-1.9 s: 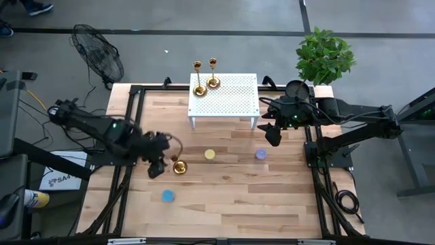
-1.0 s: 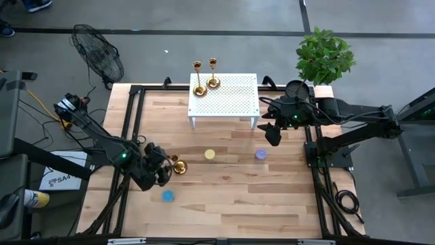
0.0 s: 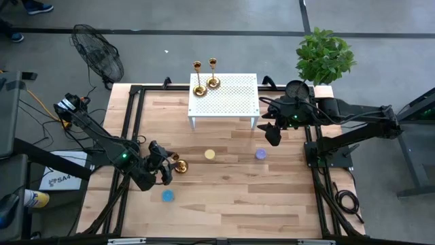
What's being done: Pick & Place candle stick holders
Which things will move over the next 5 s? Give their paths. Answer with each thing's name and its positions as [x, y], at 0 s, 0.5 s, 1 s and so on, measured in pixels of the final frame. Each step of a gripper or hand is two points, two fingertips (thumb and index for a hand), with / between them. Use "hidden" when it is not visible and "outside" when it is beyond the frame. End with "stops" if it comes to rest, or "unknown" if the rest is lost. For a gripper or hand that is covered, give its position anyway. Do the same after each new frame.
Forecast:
short gold candlestick holder: [179, 163] [181, 164] [186, 157] [194, 133] [199, 99] [205, 94] [206, 92] [207, 95] stops
robot's left gripper: [177, 154]/[181, 162] [178, 156]/[180, 160] [182, 151]/[184, 155] [193, 122]/[196, 127] [194, 87]/[197, 91] [200, 82]/[204, 85] [205, 79]/[209, 83] stops

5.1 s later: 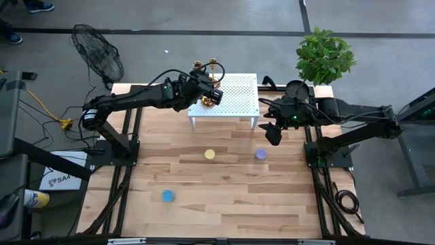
robot's left gripper: [207, 79]/[211, 82] [206, 80]/[214, 84] [204, 76]/[213, 81] [196, 79]/[206, 85] [185, 86]/[194, 93] [172, 101]/[180, 109] [172, 121]/[177, 130] [171, 133]/[172, 140] [169, 133]/[171, 140] [171, 136]/[172, 143] [171, 137]/[173, 143]
robot's right gripper: [259, 126]/[263, 117] [259, 126]/[263, 117] [261, 127]/[265, 118] [262, 127]/[266, 119] [263, 128]/[268, 120] [267, 131]/[273, 125] [268, 149]/[275, 144] [265, 154]/[273, 151] stops

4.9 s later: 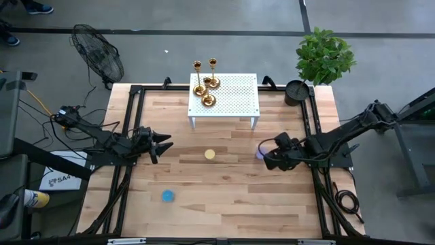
robot's right gripper: [265, 155]/[273, 151] [264, 149]/[272, 147] [264, 150]/[271, 148] [261, 158]/[268, 155] [267, 164]/[273, 159] [266, 163]/[271, 156] [264, 164]/[269, 157] [259, 163]/[265, 156] [255, 161]/[262, 152] [252, 159]/[258, 149] [252, 160]/[257, 152]

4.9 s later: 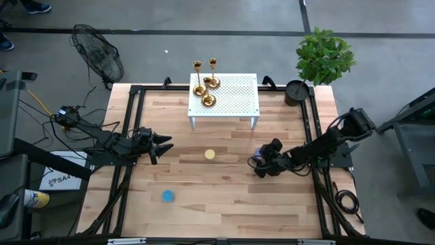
purple candle: [259, 153] [258, 157] [255, 143] [251, 129] [247, 115] [242, 100] [236, 84] [234, 80] stops
robot's right gripper: [252, 160]/[257, 151] [251, 162]/[255, 154] [247, 158]/[249, 149] [244, 144]/[244, 133] [243, 117]/[246, 107] [235, 96]/[241, 88] [229, 86]/[236, 79] [229, 84]/[237, 80] [229, 80]/[237, 76] [227, 82]/[234, 77] [225, 86]/[231, 80]

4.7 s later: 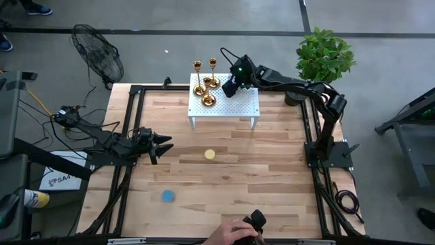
human hand: [256, 233]/[251, 227] [259, 235]/[255, 228] [263, 237]/[258, 229] [266, 238]/[261, 231] outside outside outside outside outside outside outside
robot's right gripper: [226, 84]/[233, 78] [225, 87]/[231, 81] [224, 89]/[230, 82] [225, 85]/[232, 77] [233, 91]/[239, 82] [234, 116]/[237, 104] [230, 152]/[228, 139] [226, 156]/[227, 143] [216, 160]/[219, 148] [211, 151]/[217, 142] [210, 152]/[217, 144]

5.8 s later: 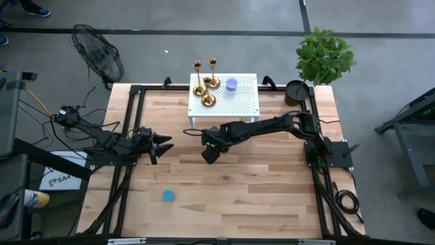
robot's right gripper: [213, 153]/[219, 148] [213, 154]/[218, 150] [214, 153]/[217, 151] [215, 154]/[216, 154] [216, 154]/[216, 154] [231, 135]/[231, 135] [249, 104]/[249, 104] [253, 83]/[253, 83] [252, 77]/[252, 77] stops

